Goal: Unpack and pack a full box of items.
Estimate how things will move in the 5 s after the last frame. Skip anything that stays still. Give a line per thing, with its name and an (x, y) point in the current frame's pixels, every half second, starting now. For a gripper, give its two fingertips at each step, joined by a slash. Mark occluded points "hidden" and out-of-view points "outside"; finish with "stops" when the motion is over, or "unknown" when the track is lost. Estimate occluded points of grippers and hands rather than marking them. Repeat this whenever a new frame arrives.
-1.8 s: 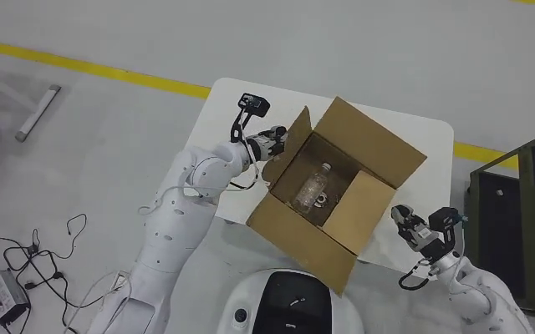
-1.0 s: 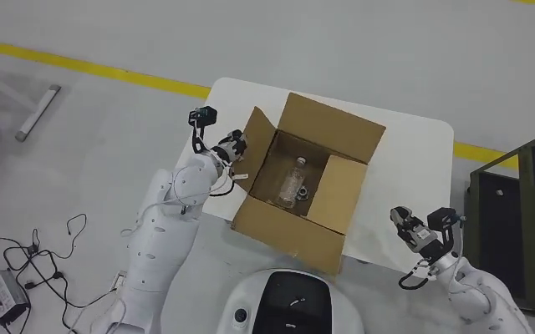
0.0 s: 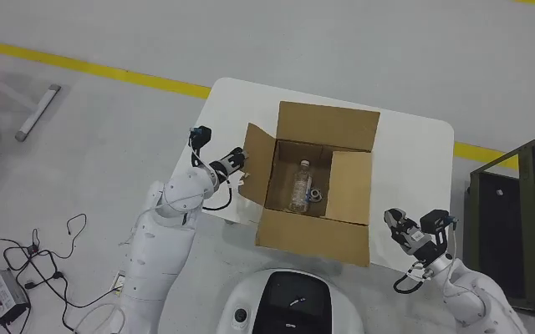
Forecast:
cardboard box: (318, 182) (317, 182) (317, 182) (317, 182) (317, 182) (310, 182) (331, 185) stops
clear plastic bottle: (301, 187) (301, 187) (302, 187) (302, 187) (302, 187) (282, 178) (311, 187) stops
green-handled tool: hidden hidden hidden hidden hidden (318, 201) (333, 201) stops
left gripper: (248, 156)/(240, 150) (261, 155)/(242, 146) (275, 154)/(244, 141) (283, 159)/(249, 144) (284, 174)/(257, 157) (267, 165)/(256, 155) (270, 161)/(255, 158) (266, 167)/(249, 164) (269, 158)/(250, 159) (278, 155)/(243, 143) (285, 162)/(250, 143)
right gripper: (386, 214)/(397, 210) (393, 213)/(403, 210) (399, 212)/(410, 210) (403, 213)/(413, 210) (402, 215)/(412, 212) (400, 215)/(411, 212) (399, 215)/(409, 213) (399, 214)/(409, 211) stops

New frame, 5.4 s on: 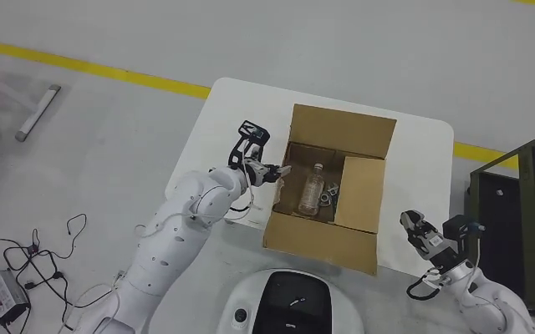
left gripper: (291, 169)/(258, 149) (271, 161)/(262, 152) (270, 164)/(247, 152) (266, 165)/(234, 150) (259, 169)/(232, 152) (269, 173)/(241, 151) (296, 176)/(263, 152) (323, 180)/(286, 153) stops
right gripper: (403, 215)/(413, 212) (401, 215)/(411, 212) (402, 215)/(413, 212) (402, 215)/(413, 212) (403, 215)/(414, 212) (411, 215)/(422, 213) (430, 217)/(442, 215) (450, 218)/(461, 217) (421, 215)/(431, 214) (393, 212)/(401, 211) (369, 205)/(377, 207)

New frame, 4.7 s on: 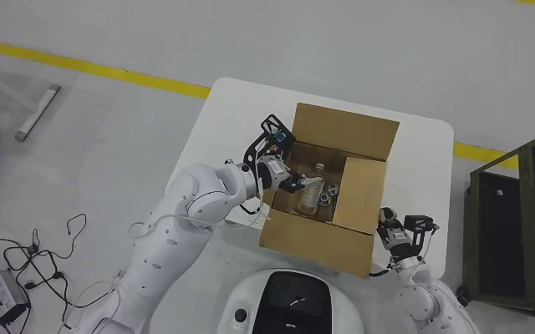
cardboard box: (328, 187) (319, 183) (318, 182) (318, 182) (318, 182) (318, 182) (318, 182) (321, 183) (322, 181) stops
round metal flange: (324, 199) (314, 195) (313, 195) hidden hidden hidden hidden hidden (318, 194) stops
left gripper: (323, 180)/(286, 153) (325, 183)/(289, 155) (334, 195)/(300, 164) (341, 204)/(311, 170) (339, 200)/(312, 169) (340, 200)/(314, 170) (344, 205)/(316, 175) (345, 197)/(317, 169) (343, 185)/(320, 163) (357, 182)/(330, 164) (382, 193)/(349, 172)
right gripper: (381, 211)/(389, 210) (373, 203)/(381, 204) (406, 205)/(416, 204) (449, 213)/(461, 213) (450, 216)/(461, 216) (449, 219)/(461, 219) (449, 220)/(461, 220) (444, 221)/(455, 221) (437, 220)/(448, 220) (428, 218)/(442, 219) (416, 217)/(438, 219)

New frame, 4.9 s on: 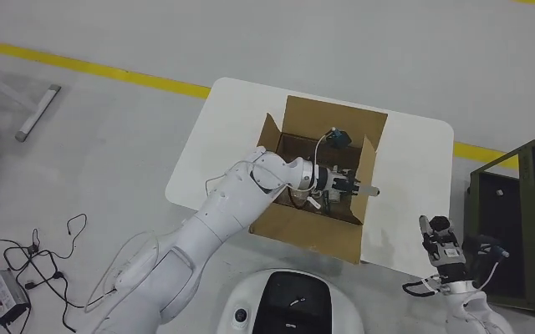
left gripper: (379, 192)/(346, 171) (396, 197)/(363, 174) (402, 197)/(369, 174) (403, 197)/(369, 173) (392, 183)/(359, 158) (365, 160)/(334, 137) (357, 164)/(327, 140) (355, 164)/(325, 140) (354, 166)/(325, 142) (352, 167)/(326, 144) (351, 168)/(326, 145)
right gripper: (422, 216)/(441, 219) (391, 221)/(423, 218) (371, 225)/(403, 220) (369, 218)/(388, 217) (376, 216)/(386, 220) (377, 217)/(373, 224) (376, 216)/(372, 224) (376, 215)/(371, 224) (383, 212)/(381, 220) (393, 208)/(393, 215) (403, 205)/(405, 210)

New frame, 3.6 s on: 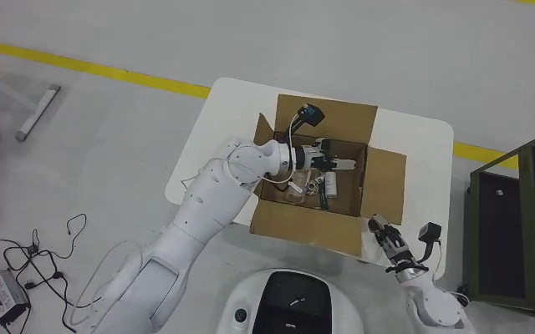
cardboard box: (315, 175) (318, 174) (321, 174) (324, 173) (326, 173) (329, 173) (332, 172) stops
clear plastic bottle: (299, 179) (302, 178) (304, 177) (307, 176) (310, 176) (312, 175) (315, 174) stops
round metal flange: (312, 188) (314, 187) (317, 187) (319, 186) (321, 186) (324, 185) (326, 184) stops
green-handled tool: (323, 193) (325, 192) (328, 192) (330, 192) (333, 191) (335, 191) (338, 190) stops
small white spray bottle: (331, 181) (334, 181) (336, 180) (339, 180) (341, 179) (344, 178) (347, 178) stops
left gripper: (355, 164)/(325, 140) (354, 166)/(325, 142) (352, 167)/(326, 144) (350, 169)/(326, 146) (348, 170)/(326, 148) (347, 171)/(326, 149) (345, 173)/(327, 151) (343, 174)/(327, 153) (343, 175)/(328, 156) (341, 175)/(327, 157) (338, 177)/(323, 159)
right gripper: (375, 215)/(371, 224) (385, 211)/(383, 219) (395, 208)/(396, 214) (404, 204)/(408, 209) (414, 201)/(420, 204) (424, 197)/(432, 199) (434, 194)/(444, 194) (443, 190)/(457, 189) (447, 189)/(461, 187) stops

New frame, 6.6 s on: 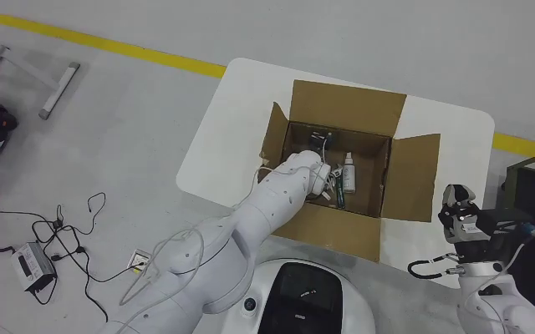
cardboard box: (335, 170) (339, 166) (344, 155) (344, 155) (344, 154) (344, 154) (345, 155) (353, 158) (359, 161) (361, 160) (364, 162)
clear plastic bottle: hidden hidden (333, 154) (342, 152) (349, 149) (346, 144) (346, 144) (346, 144) (346, 144) (348, 142) (336, 131)
green-handled tool: (339, 187) (341, 184) (342, 176) (342, 175) (343, 174) (343, 174) (344, 174) (350, 178) (356, 181) (359, 180) (362, 181)
small white spray bottle: (349, 174) (352, 172) (355, 169) (355, 169) (354, 169) (354, 169) (355, 168) (363, 169) (368, 170) (370, 168) (373, 169)
left gripper: (327, 175)/(309, 165) (330, 173)/(313, 164) (340, 163)/(324, 153) (349, 163)/(331, 151) (354, 161)/(337, 148) (351, 154)/(334, 143) (351, 154)/(334, 143) (351, 154)/(334, 143) (351, 154)/(334, 143) (351, 153)/(335, 140) (340, 145)/(322, 130)
right gripper: (447, 189)/(461, 187) (447, 189)/(461, 187) (450, 186)/(464, 185) (443, 196)/(466, 198) (432, 203)/(460, 207) (409, 197)/(431, 201) (410, 191)/(430, 194) (427, 190)/(445, 191) (439, 189)/(456, 189) (443, 185)/(461, 185) (446, 183)/(465, 183)

